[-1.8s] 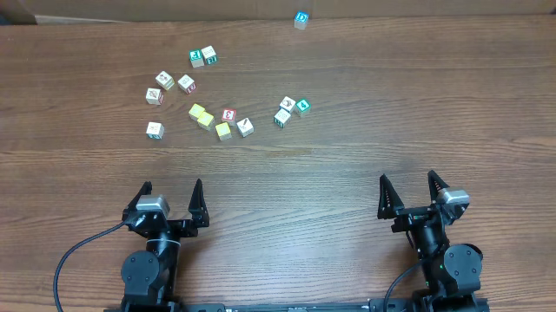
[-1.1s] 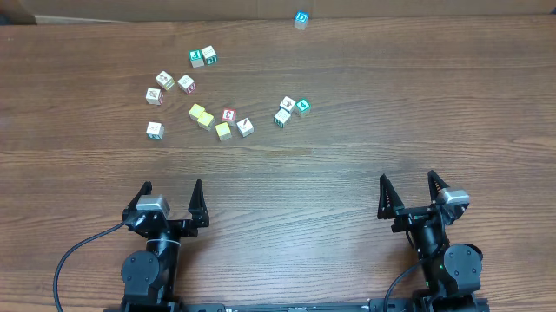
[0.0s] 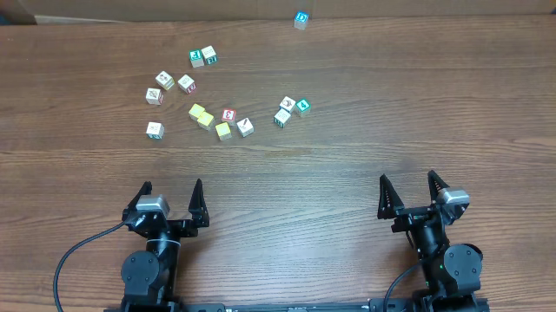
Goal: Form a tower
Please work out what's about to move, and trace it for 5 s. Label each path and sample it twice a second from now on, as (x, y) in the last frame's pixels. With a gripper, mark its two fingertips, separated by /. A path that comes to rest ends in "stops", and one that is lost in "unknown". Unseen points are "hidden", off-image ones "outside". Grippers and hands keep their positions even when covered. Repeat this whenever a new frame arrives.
robot's left gripper: (151, 184)/(195, 181) (151, 184)/(195, 181) (151, 184)/(195, 181) (151, 184)/(195, 181) (151, 184)/(195, 181) (151, 184)/(195, 181) (140, 180)/(187, 176) (96, 176)/(157, 175) (65, 115)/(144, 122) (128, 47)/(189, 55) (187, 97)/(191, 98)

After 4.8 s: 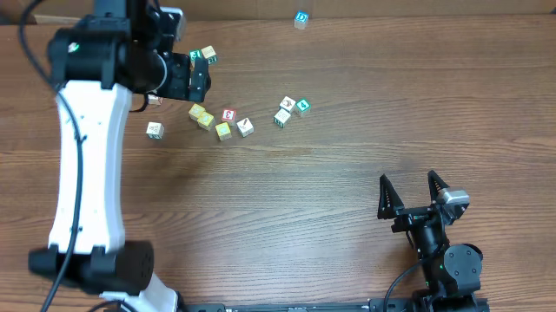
robot's left gripper: (161, 81)/(205, 85) (179, 112)/(216, 109) (183, 111)/(208, 101) (182, 108)/(201, 96) (185, 119)/(201, 108) (189, 121)/(202, 113) (190, 117)/(201, 111) (187, 110)/(198, 105) (176, 93)/(195, 86) (181, 112)/(204, 104) (187, 116)/(203, 111)

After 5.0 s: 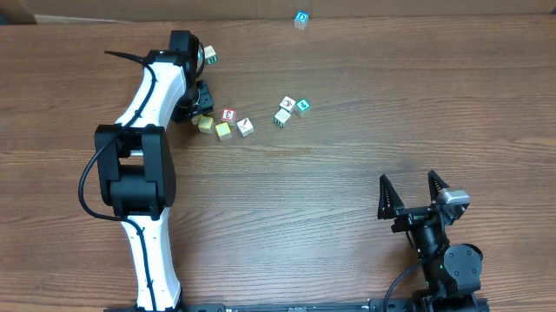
yellow block: (195, 114) (195, 114) (195, 115) (195, 115) (190, 103) (192, 100) (212, 114) (235, 126) (255, 141) (275, 156) (287, 166)
robot's left gripper: (187, 116)/(203, 111) (188, 116)/(203, 111) (190, 117)/(202, 113) (192, 117)/(200, 114) (188, 104)/(195, 102) (185, 99)/(193, 96) (207, 117)/(214, 115) (248, 126)/(256, 126) (283, 146)/(291, 147) (282, 160)/(290, 160) (280, 166)/(287, 165)

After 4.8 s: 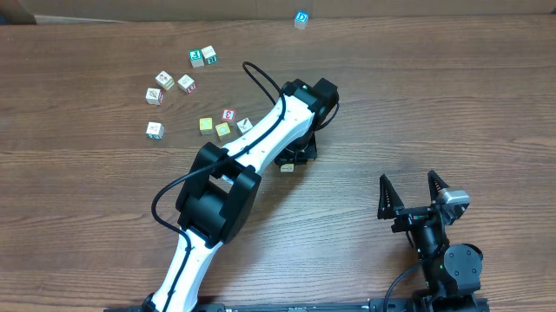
robot's left gripper: (282, 163)/(289, 162) (275, 166)/(292, 165) (277, 167)/(289, 166) (273, 167)/(292, 167) (268, 168)/(293, 168) (256, 133)/(284, 131) (238, 115)/(258, 111) (225, 112)/(247, 107) (202, 113)/(226, 109) (150, 124)/(177, 115) (129, 128)/(160, 121)

